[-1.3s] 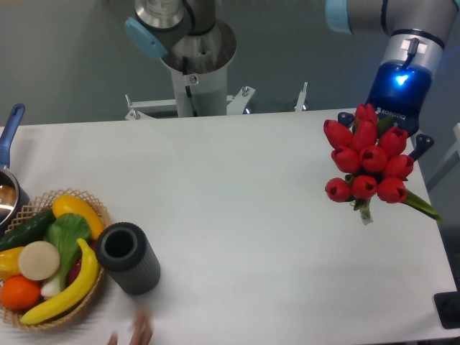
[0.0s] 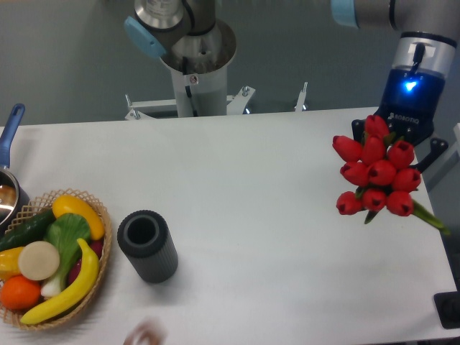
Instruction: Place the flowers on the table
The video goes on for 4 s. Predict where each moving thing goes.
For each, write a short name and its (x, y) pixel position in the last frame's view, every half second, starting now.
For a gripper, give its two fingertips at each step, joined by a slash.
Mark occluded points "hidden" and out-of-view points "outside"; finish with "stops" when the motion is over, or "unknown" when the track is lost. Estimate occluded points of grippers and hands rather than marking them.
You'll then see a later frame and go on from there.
red tulip bouquet: (379, 172) (347, 174) (326, 172) (300, 192) (275, 216) (263, 231) (257, 246) (254, 253) (253, 254)
gripper: (393, 196)/(370, 190) (365, 184)/(347, 176) (347, 169)/(331, 160) (311, 194)/(296, 182) (291, 216)/(278, 203) (276, 230)/(264, 218) (267, 239)/(254, 227) (269, 247)/(252, 232) (308, 241)/(271, 217)

